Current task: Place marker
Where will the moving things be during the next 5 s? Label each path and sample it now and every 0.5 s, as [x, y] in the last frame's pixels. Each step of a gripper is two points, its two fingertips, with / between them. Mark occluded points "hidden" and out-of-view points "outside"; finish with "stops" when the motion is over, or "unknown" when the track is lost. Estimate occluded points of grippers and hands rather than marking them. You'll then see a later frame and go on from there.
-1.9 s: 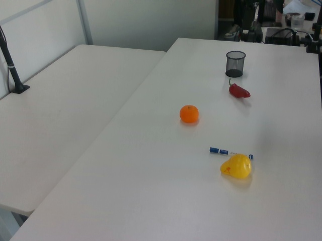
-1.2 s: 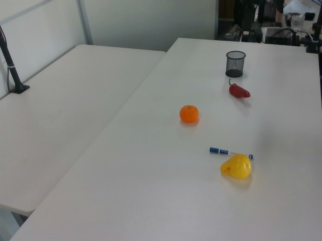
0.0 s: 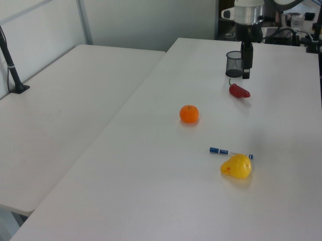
blue and white marker: [231, 153] [231, 153] [231, 153] [231, 153] [231, 153] [231, 153] [231, 151] [228, 137] [232, 95] [236, 59] [240, 43]
gripper: [244, 68]/[245, 78] [236, 99]/[234, 112] [229, 124]/[226, 139] [227, 139]/[224, 153] [227, 144]/[226, 154] [229, 149]/[228, 157] [229, 152]/[229, 155] [226, 138]/[225, 141] [230, 95]/[228, 97] [233, 59]/[231, 61] [240, 42]/[239, 44]

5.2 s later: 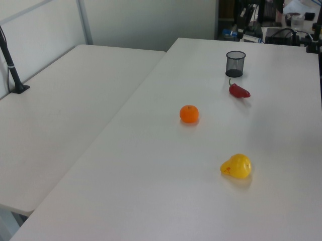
blue and white marker: [242, 37] [237, 23] [231, 27] [232, 30] [231, 37] [230, 42] [234, 49] [234, 51] [234, 60] stops
gripper: [240, 36]/[239, 37] [234, 22]/[232, 24] [229, 26]/[227, 27] [231, 28]/[229, 29] [230, 37]/[228, 39] [230, 41]/[227, 42] [233, 49]/[231, 50] [234, 49]/[231, 51] [236, 46]/[229, 52] [240, 42]/[229, 51] [249, 31]/[239, 38]

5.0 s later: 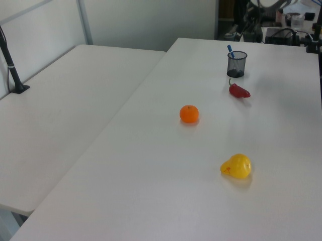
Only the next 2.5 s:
gripper: [248, 32]/[237, 39] [261, 15]/[248, 19] [259, 13]/[246, 16] [251, 21]/[240, 26] [249, 26]/[242, 33] [249, 28]/[246, 36]

